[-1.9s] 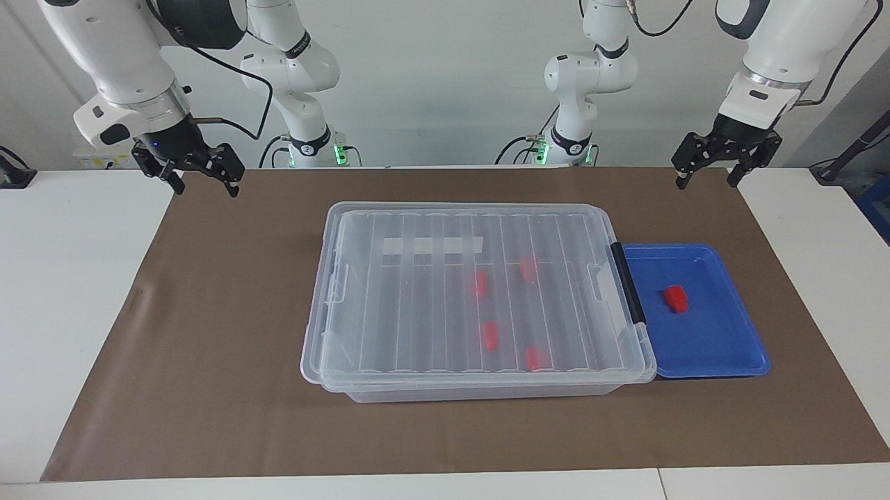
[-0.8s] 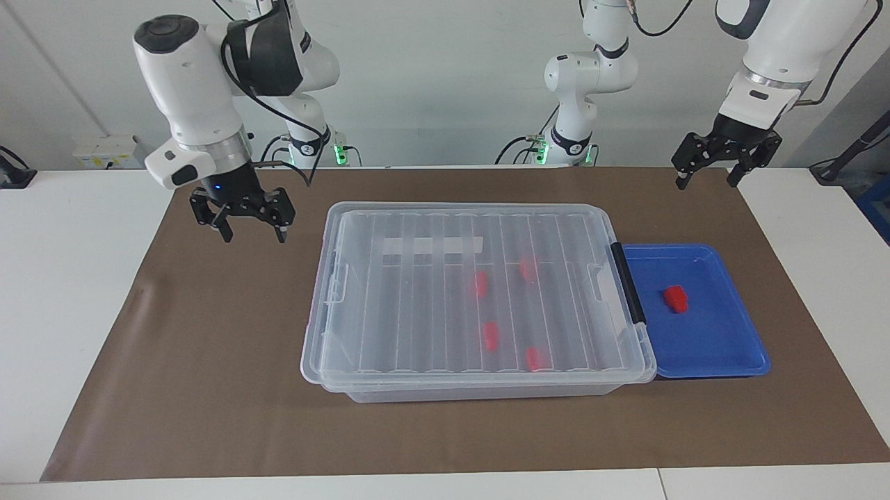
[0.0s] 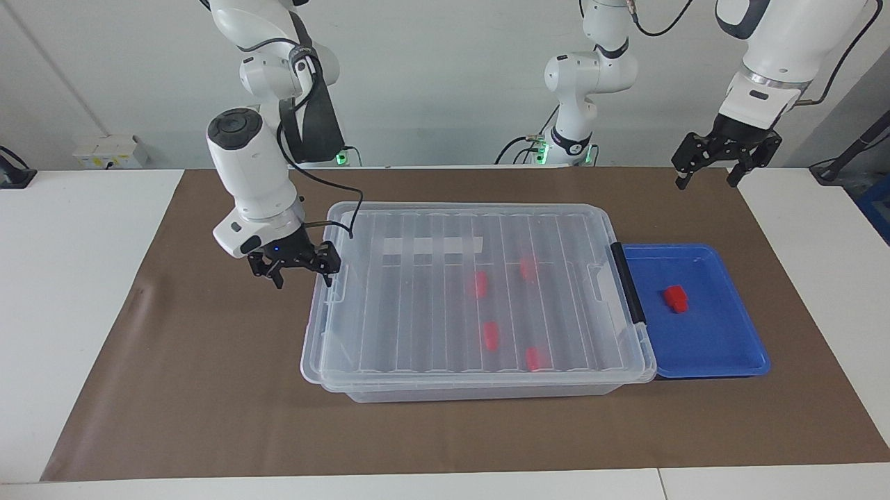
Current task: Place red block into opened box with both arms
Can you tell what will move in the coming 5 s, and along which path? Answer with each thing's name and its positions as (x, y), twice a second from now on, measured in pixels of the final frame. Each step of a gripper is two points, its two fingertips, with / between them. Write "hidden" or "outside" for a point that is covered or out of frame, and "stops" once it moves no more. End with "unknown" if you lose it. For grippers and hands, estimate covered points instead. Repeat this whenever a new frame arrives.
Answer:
clear plastic lid: (473, 290) (468, 290) (446, 290) (418, 290) (395, 290) (387, 290) (370, 290) stops
robot's left gripper: (684, 185)/(732, 182) (684, 185)/(732, 182) (684, 185)/(732, 183) (684, 185)/(732, 183) (684, 185)/(732, 183) (687, 194)/(735, 191) (703, 215)/(748, 209) (686, 240)/(727, 234) (686, 267)/(722, 259) (676, 278)/(711, 271) (667, 298)/(700, 291)
robot's right gripper: (283, 286)/(328, 285) (275, 287)/(320, 286) (248, 283)/(293, 286) (226, 279)/(272, 284) (206, 274)/(253, 280) (197, 270)/(243, 277) (183, 266)/(230, 274) (176, 263)/(223, 271) (178, 249)/(227, 257) (179, 208)/(228, 214) (183, 195)/(231, 201)

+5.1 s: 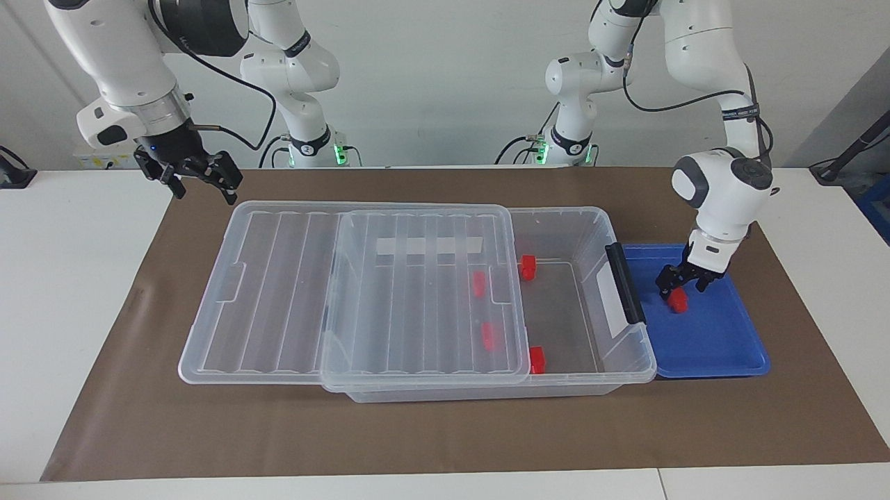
red block: (676, 299) (676, 299) (681, 297) (700, 280) (704, 257) (642, 256) (605, 271) (581, 275) (568, 282) (560, 301) (556, 310)
robot's left gripper: (666, 298)/(699, 291) (662, 301)/(693, 294) (670, 301)/(682, 299) (688, 281)/(701, 277) (687, 254)/(699, 250) (627, 258)/(637, 250) (595, 273)/(604, 266) (567, 277)/(578, 271) (554, 289)/(566, 283) (550, 305)/(562, 300) (546, 314)/(557, 309)

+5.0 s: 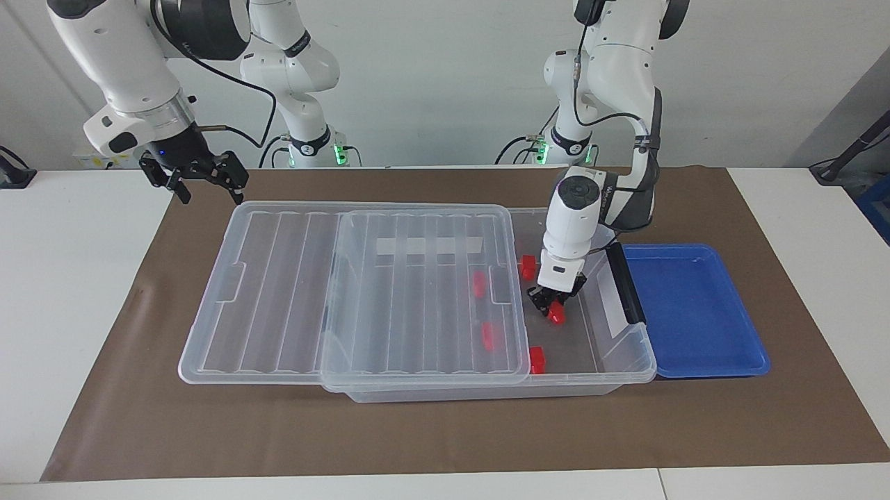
clear plastic lid: (363, 290) (363, 290) (363, 290) (363, 290) (363, 290) (363, 290) (363, 290) (363, 290) (363, 290) (378, 290) (403, 290)
robot's left gripper: (546, 314)/(557, 309) (535, 315)/(562, 305) (534, 314)/(567, 301) (539, 312)/(571, 296) (557, 293)/(589, 273) (577, 283)/(607, 261) (626, 258)/(660, 235) (692, 208)/(735, 195) (689, 207)/(734, 197) (683, 206)/(729, 201) (679, 205)/(726, 200)
robot's right gripper: (189, 200)/(238, 201) (189, 200)/(238, 201) (189, 200)/(238, 201) (190, 200)/(238, 201) (197, 203)/(234, 204) (216, 206)/(217, 206) (195, 222)/(196, 222) (181, 281)/(182, 281) (200, 298)/(200, 298) (221, 301)/(221, 301) (248, 301)/(249, 301)

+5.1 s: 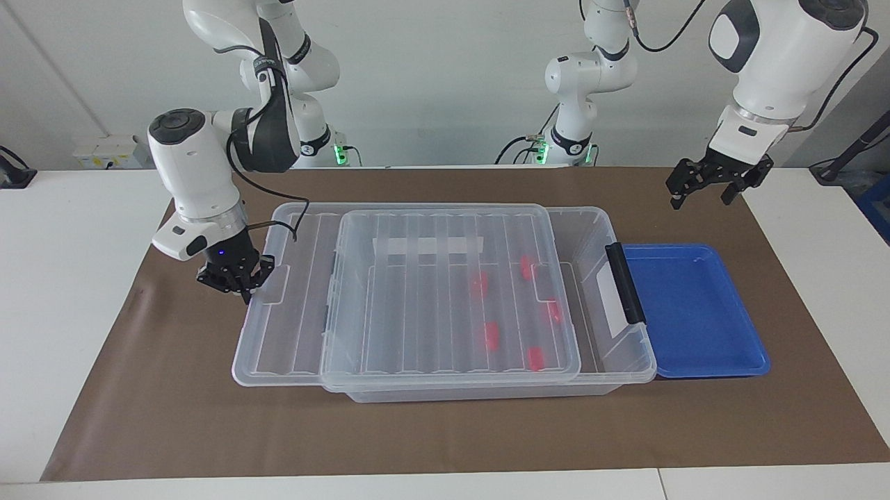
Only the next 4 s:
clear plastic lid: (409, 290) (436, 290) (458, 290) (468, 290) stops
robot's right gripper: (253, 300)/(253, 300) (278, 298)/(279, 298) (301, 296)/(302, 296) (312, 294)/(313, 294) (304, 296)/(306, 295) (243, 266)/(284, 264) (189, 197)/(240, 201) (192, 190)/(242, 194) (197, 190)/(246, 193)

